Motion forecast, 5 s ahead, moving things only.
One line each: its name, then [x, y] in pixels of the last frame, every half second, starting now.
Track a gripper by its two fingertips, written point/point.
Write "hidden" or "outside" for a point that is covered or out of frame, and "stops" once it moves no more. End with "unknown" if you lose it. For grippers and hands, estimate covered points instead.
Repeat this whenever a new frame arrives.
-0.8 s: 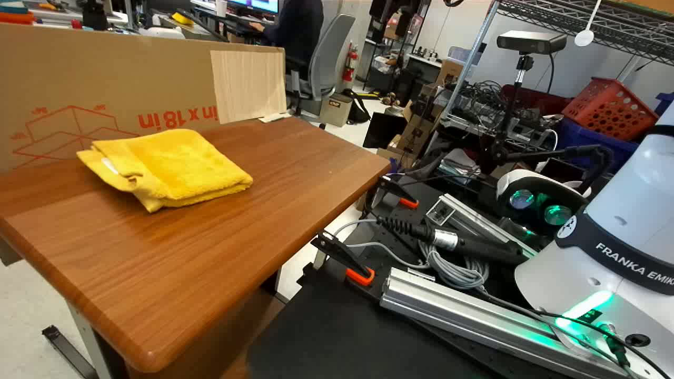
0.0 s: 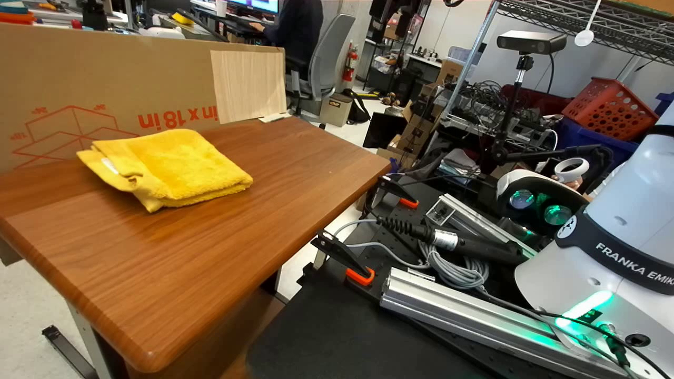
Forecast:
folded yellow towel: [166, 168] [166, 168] [166, 168] [166, 168] [166, 168] [166, 168] [166, 168] [179, 169] [241, 168] [307, 162] [330, 156]
gripper: [399, 36]/[377, 42] [392, 39]/[367, 41] [329, 65]/[289, 59] [277, 111]/[225, 116] [272, 120]/[219, 126] [241, 140]/[175, 133] [209, 152]/[140, 141] [212, 169]/[149, 164] [269, 167]/[218, 169] [334, 167]/[293, 171] [355, 148]/[318, 145]

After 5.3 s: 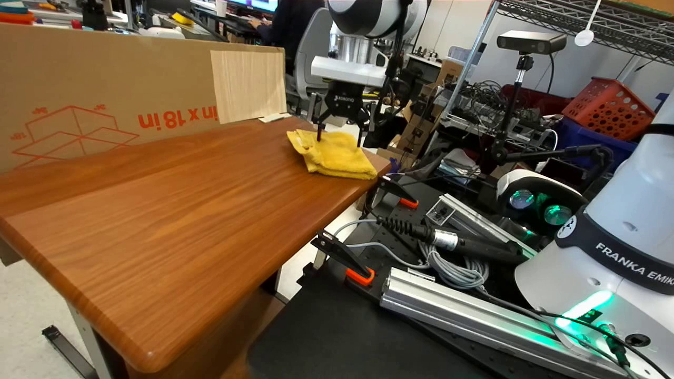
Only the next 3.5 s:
folded yellow towel: [333, 154] [332, 153] [329, 152] [325, 152] [317, 157] [289, 167] [264, 184] [229, 193]
gripper: [356, 145]/[321, 140] [354, 154]/[318, 147] [344, 149]/[310, 138] [320, 149]/[284, 137] [316, 153]/[279, 142] [284, 166]/[239, 157] [262, 187]/[206, 184] [221, 178]/[154, 171]

